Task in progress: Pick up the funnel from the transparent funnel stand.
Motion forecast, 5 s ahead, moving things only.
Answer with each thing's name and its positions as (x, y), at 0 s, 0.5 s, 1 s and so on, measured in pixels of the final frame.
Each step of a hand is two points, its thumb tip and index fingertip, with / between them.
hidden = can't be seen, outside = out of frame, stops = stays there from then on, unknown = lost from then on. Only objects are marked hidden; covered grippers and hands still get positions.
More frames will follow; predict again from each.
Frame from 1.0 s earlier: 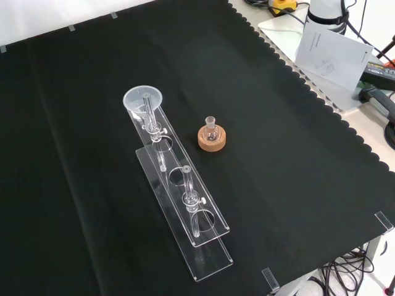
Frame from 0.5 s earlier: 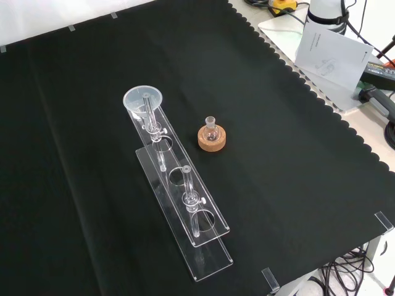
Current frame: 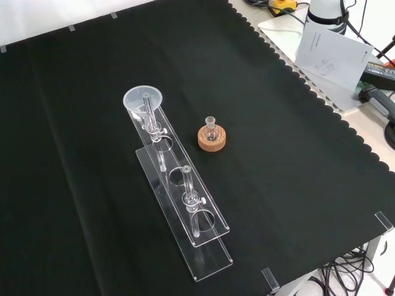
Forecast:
white five-fingered robot hand: outside outside outside outside (178, 51)/(126, 42) (179, 79)/(118, 73) (179, 102)/(118, 101) (177, 107)/(118, 105) (174, 109)/(117, 108) (172, 112)/(115, 112) (170, 111)/(116, 109)

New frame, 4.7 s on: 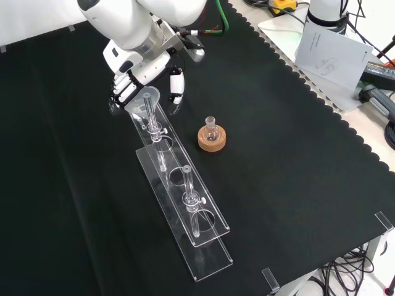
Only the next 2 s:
translucent plastic funnel: (141, 104) (146, 100) (152, 90) (160, 72) (164, 61)
white five-fingered robot hand: (171, 113)/(115, 113) (170, 109)/(118, 106) (172, 100)/(122, 94) (180, 83)/(128, 73) (185, 73)/(131, 61)

